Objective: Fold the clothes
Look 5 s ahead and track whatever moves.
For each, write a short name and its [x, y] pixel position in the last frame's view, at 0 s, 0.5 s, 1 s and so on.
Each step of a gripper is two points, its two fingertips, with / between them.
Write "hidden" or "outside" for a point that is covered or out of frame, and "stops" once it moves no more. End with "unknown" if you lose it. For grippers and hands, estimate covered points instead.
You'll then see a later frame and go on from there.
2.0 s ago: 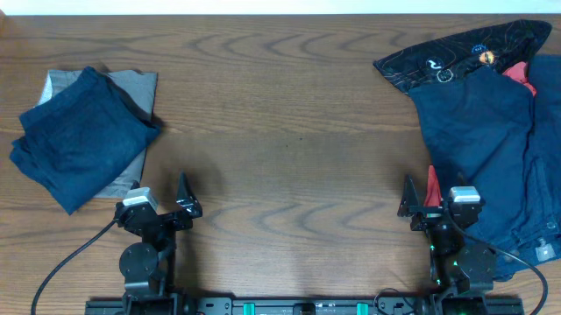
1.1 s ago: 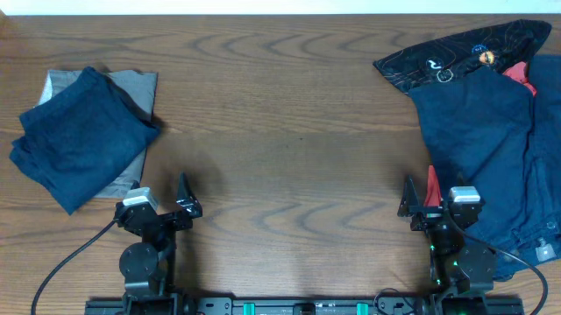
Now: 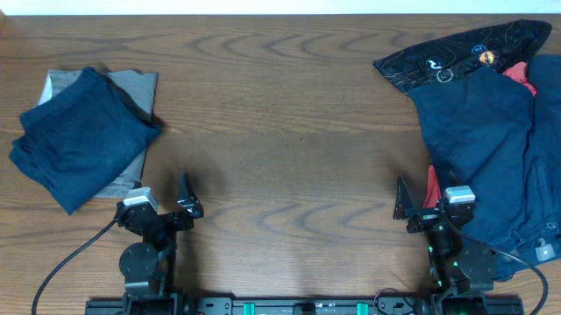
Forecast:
navy blue shorts: [501, 159] [501, 159] [501, 159] [501, 159] [504, 158] [506, 151] [471, 140] [417, 122] [400, 119] stops
black patterned jersey: [469, 70] [469, 70] [469, 70] [469, 70] [469, 70] [469, 70] [467, 71] [459, 75] [452, 75] stops
red shirt: [484, 171] [484, 171] [484, 171] [484, 171] [484, 171] [484, 171] [479, 173] [464, 175] stops
robot's left gripper: [141, 185]/[185, 176] [145, 181]/[189, 172] [150, 179]/[193, 166] [155, 182]/[197, 169] [155, 182]/[197, 169] [155, 181]/[197, 169] [154, 175]/[196, 163] [151, 156]/[193, 143] [182, 162]/[221, 154] [259, 166]/[295, 169] [314, 186]/[333, 187]
robot's right gripper: [400, 178]/[447, 172] [404, 167]/[451, 164] [404, 142]/[450, 141] [425, 146]/[453, 146] [441, 152]/[441, 152] [480, 98]/[480, 98] [425, 76]/[425, 76] [308, 49]/[312, 47] [357, 123]/[386, 122] [409, 144]/[455, 153] [429, 145]/[476, 158]

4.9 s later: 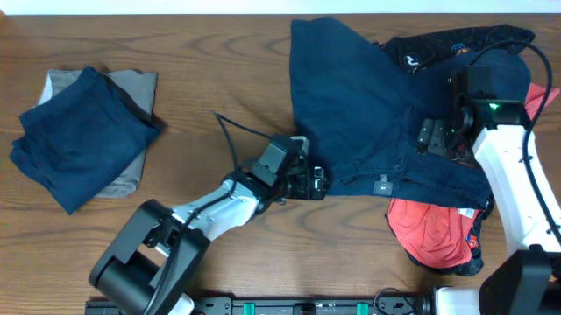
navy blue shorts: [400, 119] [396, 121] [305, 110] [303, 110] [301, 110] [300, 110] [300, 110] [297, 113] [282, 130] [268, 149] [267, 151]
black patterned jersey: [452, 75] [450, 76] [416, 86] [415, 86] [414, 86] [414, 86] [414, 86] [414, 86] [413, 86] [412, 86] [418, 88]
red shirt: [460, 175] [458, 175] [445, 173] [445, 173] [445, 173] [445, 173] [445, 173] [445, 173] [445, 173] [447, 173] [462, 172]
robot's left gripper: [303, 181]/[334, 183] [307, 176]/[308, 176] [187, 105]/[210, 98] [235, 178]/[267, 165] [299, 210]/[323, 202] [272, 222]/[273, 222] [279, 209]/[312, 198] [316, 207]/[320, 205] [246, 224]/[246, 223] [183, 219]/[183, 218] [181, 218]/[182, 217]
robot's right gripper: [428, 146]/[475, 159] [429, 146]/[477, 159] [427, 146]/[475, 159] [425, 145]/[472, 158] [424, 146]/[471, 160] [424, 147]/[472, 159] [424, 146]/[472, 158] [424, 148]/[472, 160] [425, 150]/[467, 158] [416, 149]/[422, 150] [428, 156]/[434, 158]

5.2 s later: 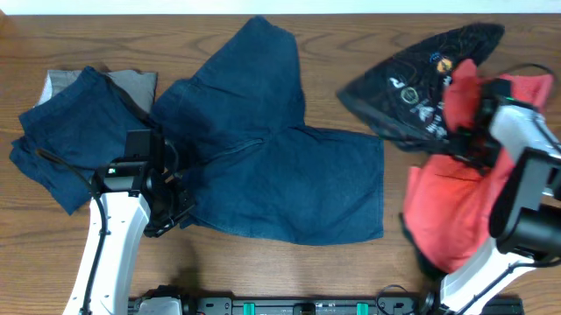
navy blue shorts: [267, 151] [267, 151] [267, 151] [267, 151] [267, 151] [267, 151] [267, 151] [274, 151] [284, 152] stops
black patterned jersey: [421, 89] [428, 93] [435, 96] [451, 97] [472, 99] [473, 102] stops
red shirt: [469, 171] [484, 174] [500, 177] [500, 180] [503, 187] [506, 191] stops
robot's right gripper: [464, 162]/[473, 166] [414, 115]/[423, 117] [366, 112]/[375, 111] [416, 109]/[429, 111] [476, 120]/[493, 132] [348, 95]/[370, 93] [283, 105]/[302, 103] [311, 99]/[311, 99] [323, 114]/[347, 109] [349, 109]/[374, 108] [323, 100]/[349, 95]

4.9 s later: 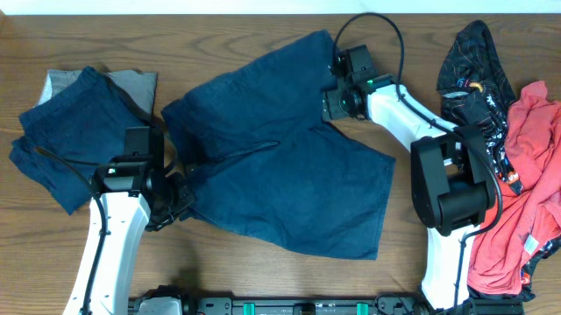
navy blue shorts: [280, 153] [280, 153] [281, 152] [281, 153] [281, 153] [281, 153] [283, 153] [286, 155] [289, 156] stops
robot's right gripper: [323, 104]/[353, 98] [339, 95]/[343, 94] [346, 81]/[364, 82] [323, 82]/[352, 84] [301, 80]/[328, 77] [304, 81]/[304, 81] [384, 96]/[385, 96] [414, 126]/[431, 131] [364, 176]/[389, 182] [329, 253]/[347, 267] [327, 255]/[344, 279]

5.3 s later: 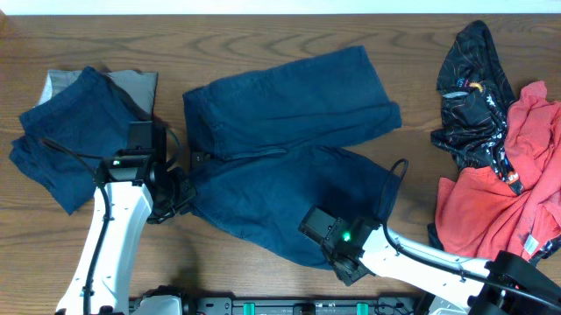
navy blue shorts: [291, 157] [289, 159] [287, 162] [288, 144] [285, 141] [281, 139] [280, 138] [283, 144] [287, 151] [286, 170] [285, 183]
robot's left gripper: [181, 203]/[182, 203] [193, 215]/[194, 214] [212, 234]/[213, 233] [207, 203]/[208, 202] [186, 165]/[187, 164] [177, 145]/[189, 131] [171, 167]/[186, 148] [179, 140]/[195, 126] [206, 162]/[207, 161] [209, 211]/[210, 210] [205, 242]/[208, 239]
robot's right gripper: [337, 256]/[345, 267] [368, 237]/[368, 237] [410, 201]/[410, 201] [386, 124]/[387, 124] [355, 84]/[355, 84] [328, 69]/[346, 70] [344, 108]/[362, 108] [347, 123]/[366, 122] [350, 120]/[371, 119] stops

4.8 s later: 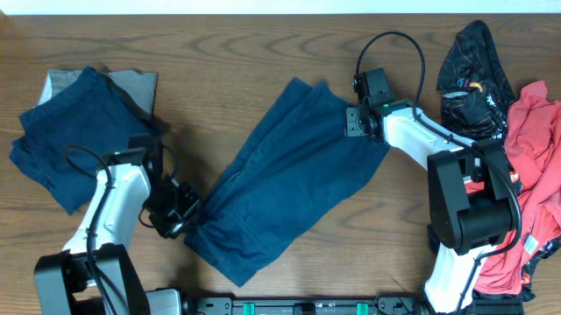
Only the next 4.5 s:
navy blue shorts: [286, 179] [286, 183] [295, 167] [296, 167] [296, 167] [296, 167] [296, 167] [292, 166] [268, 161] [261, 169]
robot's left gripper: [203, 228]/[204, 227] [197, 241]/[210, 229] [179, 167]/[189, 158] [178, 193]/[200, 177] [177, 220]/[208, 197] [175, 203]/[208, 180] [184, 211]/[208, 193] [194, 205]/[195, 204] [181, 168]/[182, 168] [210, 154]/[211, 154]
robot's right gripper: [351, 122]/[373, 121] [351, 122]/[374, 120] [359, 129]/[381, 129] [355, 121]/[364, 120] [332, 104]/[348, 103] [335, 93]/[357, 91] [354, 133]/[371, 133] [317, 165]/[329, 162] [267, 196]/[274, 192] [230, 203]/[238, 197]

